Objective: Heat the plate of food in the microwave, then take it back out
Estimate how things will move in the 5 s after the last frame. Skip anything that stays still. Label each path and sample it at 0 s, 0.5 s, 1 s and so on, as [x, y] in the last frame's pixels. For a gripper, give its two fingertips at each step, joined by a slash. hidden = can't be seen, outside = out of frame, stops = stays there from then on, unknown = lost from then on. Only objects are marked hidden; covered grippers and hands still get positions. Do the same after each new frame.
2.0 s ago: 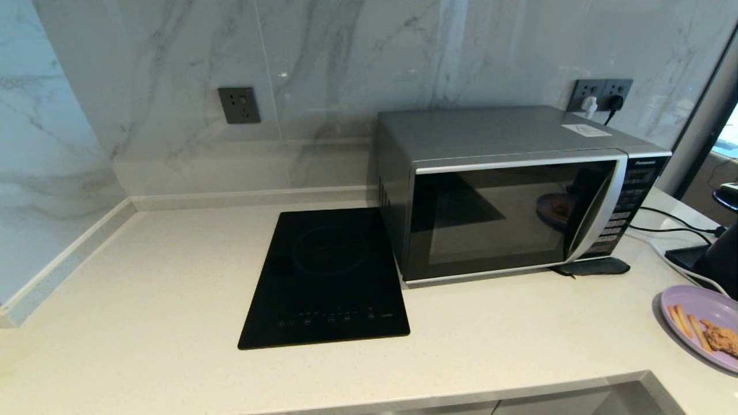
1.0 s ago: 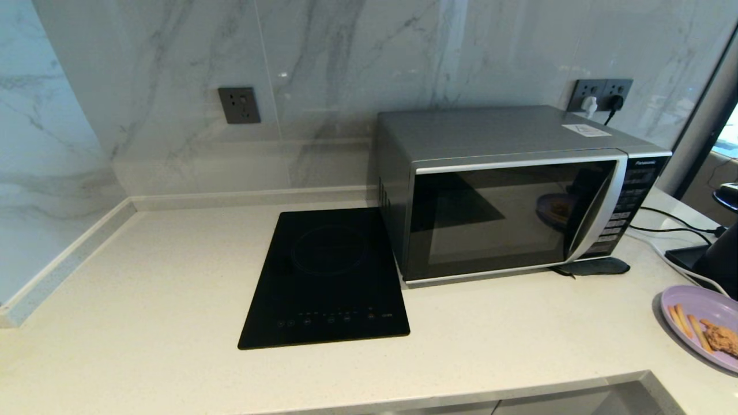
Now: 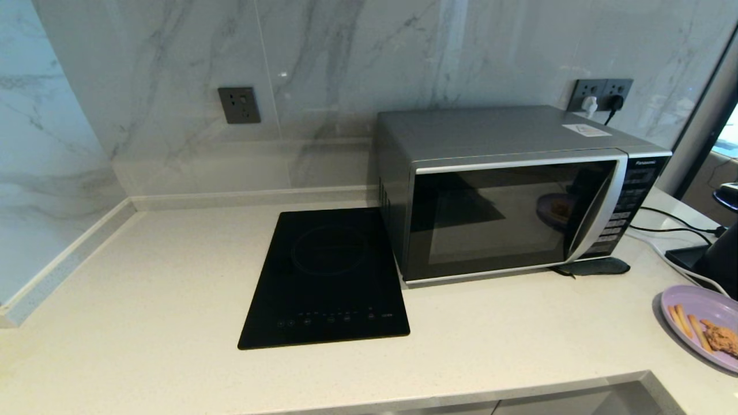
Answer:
robot's right gripper: outside outside [692, 208]/outside [615, 226]/[687, 235] [596, 220]/[663, 229] [598, 212]/[662, 223] [586, 213]/[646, 223] [590, 211]/[649, 222] [602, 213]/[661, 225] [611, 215]/[659, 225] [618, 221]/[644, 226]

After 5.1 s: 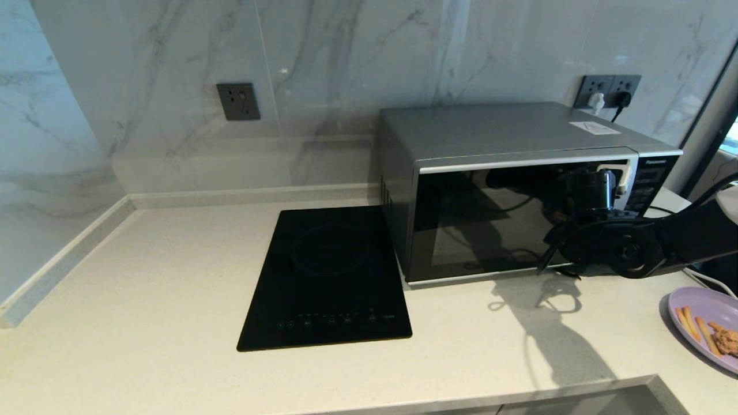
silver and black microwave door: [520, 219] [526, 222] [533, 227] [533, 228] [533, 229] [533, 229] [533, 229] [533, 229] [546, 243] [561, 258] [568, 266]
robot's right gripper: [617, 221]/[643, 226] [631, 223]/[638, 224] [642, 230]/[652, 232] [620, 231]/[672, 238] [647, 159]/[718, 167] [670, 108]/[672, 108] [617, 118]/[619, 119] [616, 148]/[618, 149] [626, 170]/[628, 170] [651, 165]/[653, 165] [708, 168]/[710, 169]

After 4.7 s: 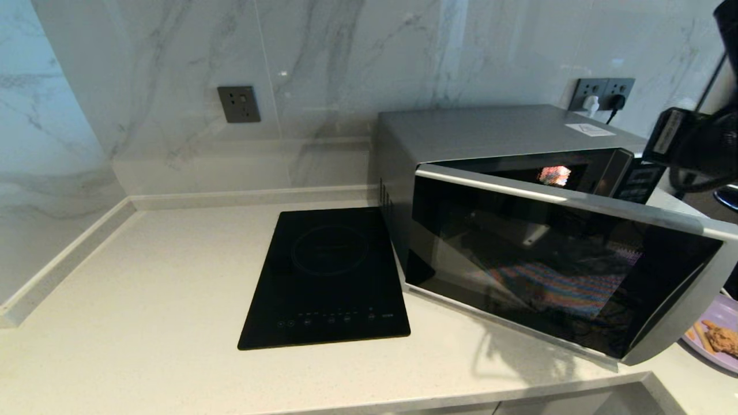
silver and black microwave door: [567, 265] [568, 267] [568, 268] [568, 270] [568, 267] [567, 265] [568, 267] [568, 279] [564, 301] [537, 315] [502, 322]
robot's right gripper: [675, 157]/[678, 158] [702, 179]/[704, 180] [670, 199]/[672, 200] [648, 205]/[650, 205] [656, 195]/[658, 196] [665, 197]/[667, 198] [664, 205]/[666, 206] [675, 214]/[677, 215] [687, 254]/[689, 255] [695, 263]/[697, 264] outside

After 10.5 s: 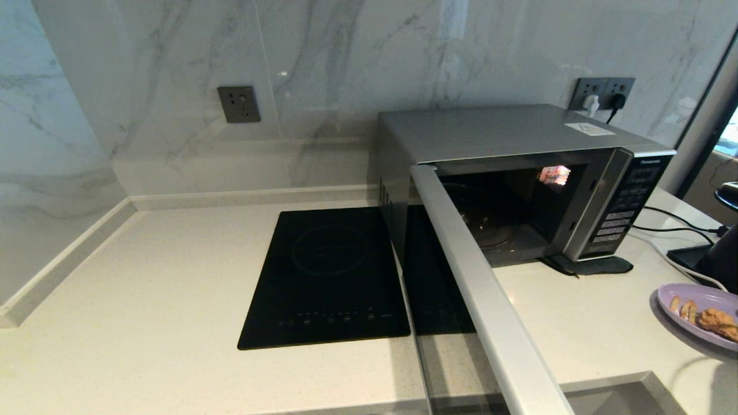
purple plate with fried chicken and fries: [715, 318] [713, 298] [694, 279] [647, 262] [588, 244] [530, 227] [505, 224] [490, 224] [476, 224] stops
robot's right gripper: outside outside outside [708, 305]/[710, 307] [632, 283]/[633, 284] [572, 252]/[574, 254] [532, 248]/[533, 249] [515, 244]/[516, 246] [512, 243]/[513, 245] [509, 227]/[526, 251] [548, 213]/[579, 251]

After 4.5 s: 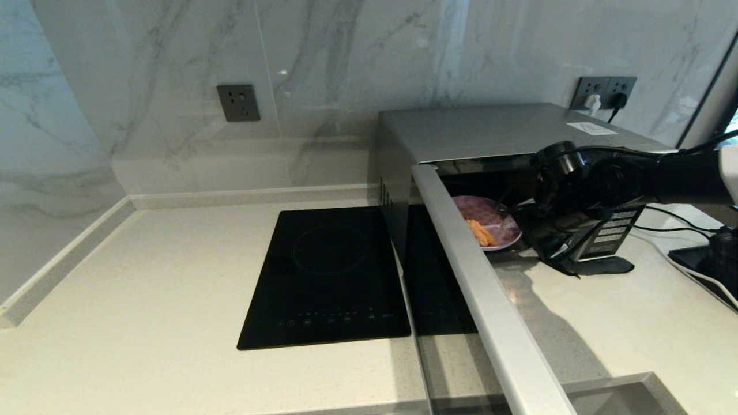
silver and black microwave door: [477, 319] [477, 319] [477, 319] [477, 319] [477, 319] [477, 319] [477, 319] [477, 319] [488, 322] [528, 323] [559, 311]
robot's right gripper: [510, 225]/[527, 250] [553, 216]/[586, 254] [644, 256]/[704, 306] [719, 231]/outside [708, 177]/[709, 179] [592, 193]/[593, 194] [502, 272]/[505, 271] [466, 298]/[468, 298] [477, 290]/[480, 289] [510, 286]/[512, 286] [537, 261]/[540, 261]

